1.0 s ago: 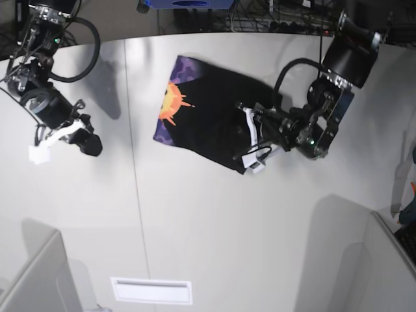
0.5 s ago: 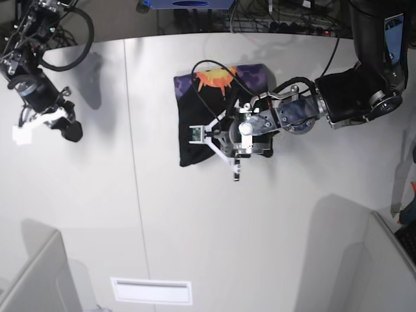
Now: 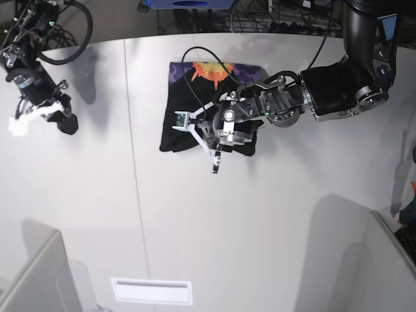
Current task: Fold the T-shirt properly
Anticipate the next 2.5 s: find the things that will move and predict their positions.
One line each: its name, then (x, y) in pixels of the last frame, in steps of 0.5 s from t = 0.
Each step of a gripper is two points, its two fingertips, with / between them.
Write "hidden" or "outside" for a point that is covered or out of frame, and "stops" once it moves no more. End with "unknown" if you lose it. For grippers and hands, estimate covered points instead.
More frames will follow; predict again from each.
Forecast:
black T-shirt with sun print: (212, 108) (212, 118) stops
robot's left gripper: (211, 136)/(212, 130) (206, 164)/(212, 133) (212, 214)/(208, 203) (310, 83)/(310, 83) outside outside
robot's right gripper: (68, 136)/(68, 136) (69, 137)/(69, 137) (63, 129)/(63, 129) (48, 36)/(48, 36) outside outside

